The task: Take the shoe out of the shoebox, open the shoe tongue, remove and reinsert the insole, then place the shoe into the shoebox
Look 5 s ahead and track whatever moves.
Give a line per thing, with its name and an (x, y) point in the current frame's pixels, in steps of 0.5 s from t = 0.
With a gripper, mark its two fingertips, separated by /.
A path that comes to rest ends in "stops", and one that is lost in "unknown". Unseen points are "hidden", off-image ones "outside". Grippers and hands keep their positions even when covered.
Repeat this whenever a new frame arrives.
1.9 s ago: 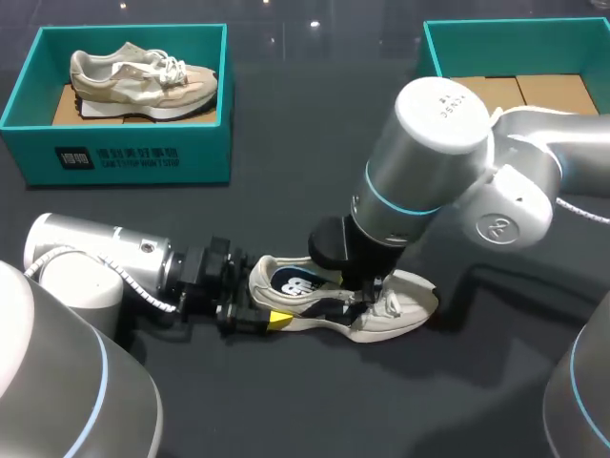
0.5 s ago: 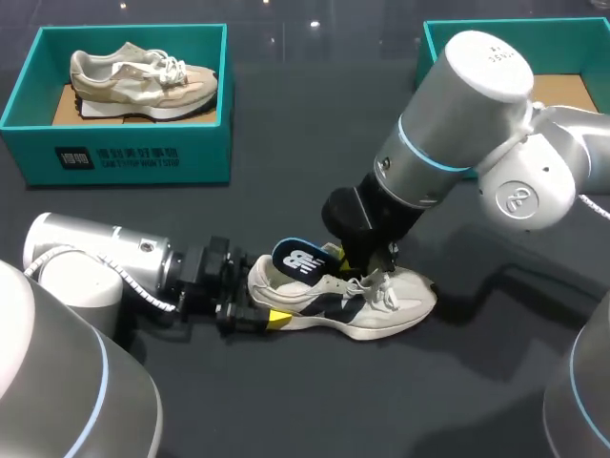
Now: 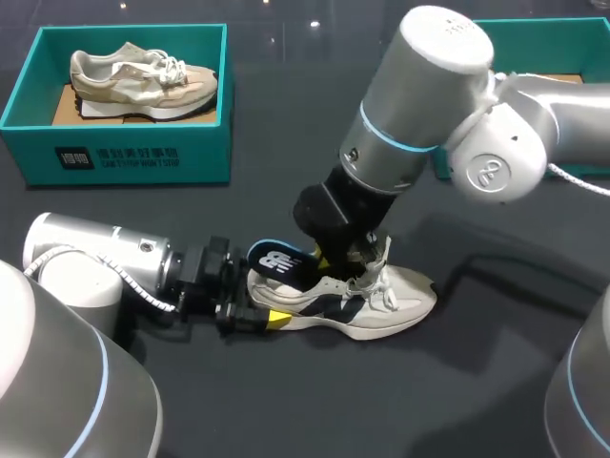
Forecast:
black and blue insole: (325, 281) (316, 278) (313, 277) (313, 277) (313, 277) (313, 277) (313, 277) (310, 272) (301, 263) (311, 239) (325, 212)
robot's right gripper: (321, 267)/(320, 266) (307, 266)/(301, 255) (317, 274)/(296, 237) (302, 275)/(294, 242) (290, 274)/(290, 254) (287, 277)/(288, 265) (283, 274)/(284, 267) (282, 271)/(282, 269) (273, 255)/(273, 253) (257, 219)/(256, 217) (271, 201)/(270, 200)

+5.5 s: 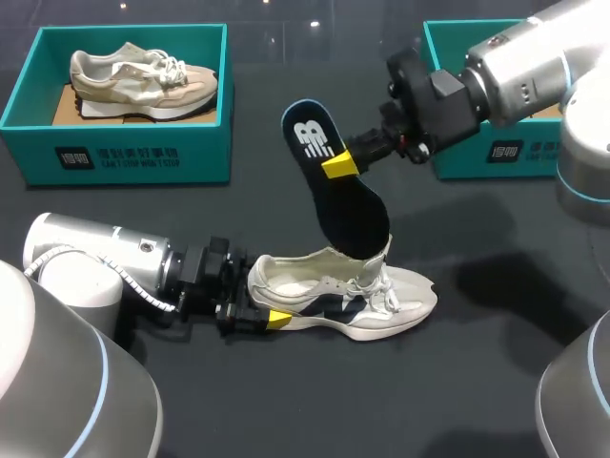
black and blue insole: (339, 184) (384, 184) (429, 183) (458, 189) (462, 205) (465, 219) (467, 226) stops
robot's left gripper: (295, 279)/(291, 317) (295, 279)/(291, 317) (295, 279)/(291, 317) (295, 279)/(291, 317) (295, 279)/(291, 317) (295, 279)/(291, 317) (291, 276)/(287, 318) (267, 273)/(262, 317) (262, 268)/(255, 314) (260, 261)/(253, 308) (261, 262)/(253, 309)
robot's right gripper: (323, 171)/(322, 169) (383, 147)/(383, 146) (432, 144)/(431, 143) (453, 155)/(452, 154) (470, 171)/(468, 170) (456, 189)/(455, 188) (459, 195)/(458, 193) stops

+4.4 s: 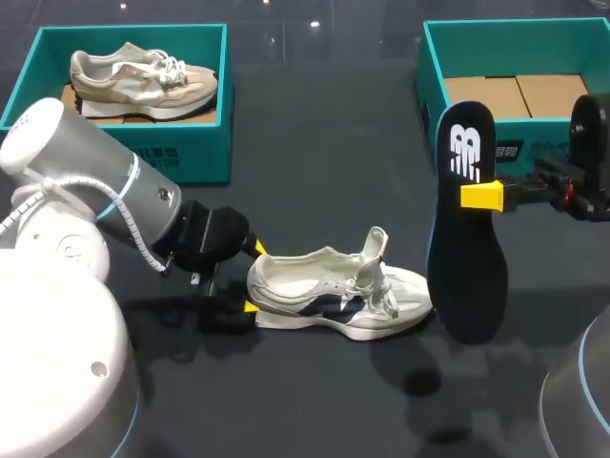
white sneaker with black logo: (339, 296) (339, 296) (339, 296) (339, 296) (339, 296) (339, 296) (339, 296) (338, 293) (334, 288) (327, 283) (313, 278)
robot's left gripper: (263, 263)/(256, 309) (258, 265)/(251, 313) (265, 255)/(259, 303) (280, 234)/(274, 282) (297, 220)/(291, 266) (315, 236)/(312, 272) (323, 253)/(321, 278) (326, 266)/(326, 276) (326, 267)/(325, 268) (322, 254)/(321, 255) (316, 246)/(314, 246)

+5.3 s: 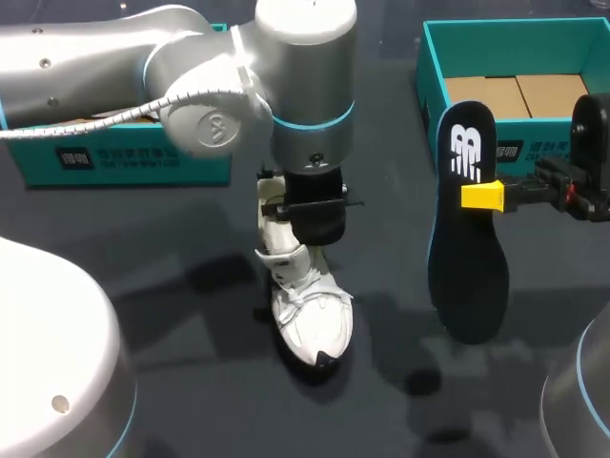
white sneaker with black logo: (303, 275) (311, 281) (317, 289) (323, 298) (329, 307) stops
robot's left gripper: (315, 249)/(314, 249) (323, 255)/(322, 255) (331, 275)/(329, 276) (339, 281)/(338, 281) (346, 286)/(345, 286) (361, 285)/(340, 283) (388, 243)/(335, 248) (367, 224)/(316, 235) (359, 189)/(316, 215) (361, 167)/(331, 208) (360, 165)/(337, 208)

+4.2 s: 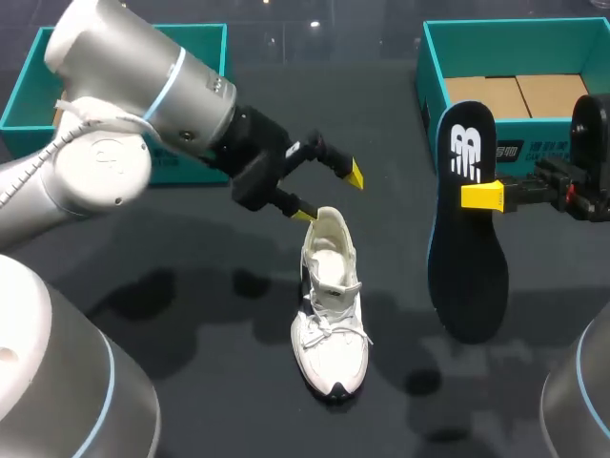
black and blue insole: (467, 226) (468, 224) (470, 222) (472, 212) (471, 181) (459, 159) (443, 144) (426, 135) (416, 127) (401, 130) (397, 135)
robot's left gripper: (360, 185)/(320, 215) (363, 170)/(335, 211) (355, 157)/(337, 202) (351, 141)/(339, 189) (349, 137)/(338, 186) (350, 136)/(338, 186) (351, 125)/(342, 170) (358, 126)/(347, 170) (360, 120)/(350, 164) (377, 110)/(366, 154) (383, 109)/(372, 151)
robot's right gripper: (460, 196)/(459, 194) (460, 196)/(459, 194) (460, 196)/(459, 194) (468, 179)/(467, 178) (464, 151)/(462, 150) (447, 117)/(446, 118) (432, 98)/(431, 99) (418, 94)/(418, 95) (402, 83)/(402, 85) (385, 95)/(385, 97) (381, 99)/(381, 102)

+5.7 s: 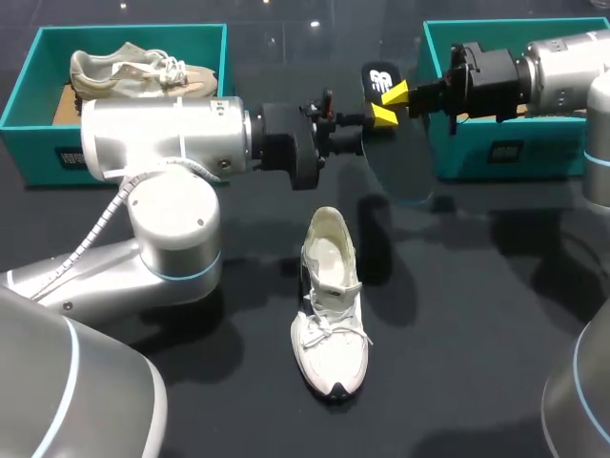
black and blue insole: (396, 135) (396, 131) (388, 129) (358, 155) (357, 160) (337, 139) (336, 136) (334, 132) (333, 134) (334, 146) (333, 156)
robot's left gripper: (395, 122)/(391, 137) (389, 127)/(388, 130) (379, 126)/(379, 128) (349, 148)/(349, 150) (347, 154)/(346, 158) (329, 142)/(329, 146) (332, 139)/(332, 142) (333, 140)/(333, 142) (325, 134)/(325, 134) (331, 139)/(331, 138) (329, 143)/(330, 141)
robot's right gripper: (381, 100)/(381, 103) (381, 100)/(381, 103) (389, 91)/(390, 112) (420, 87)/(420, 131) stops

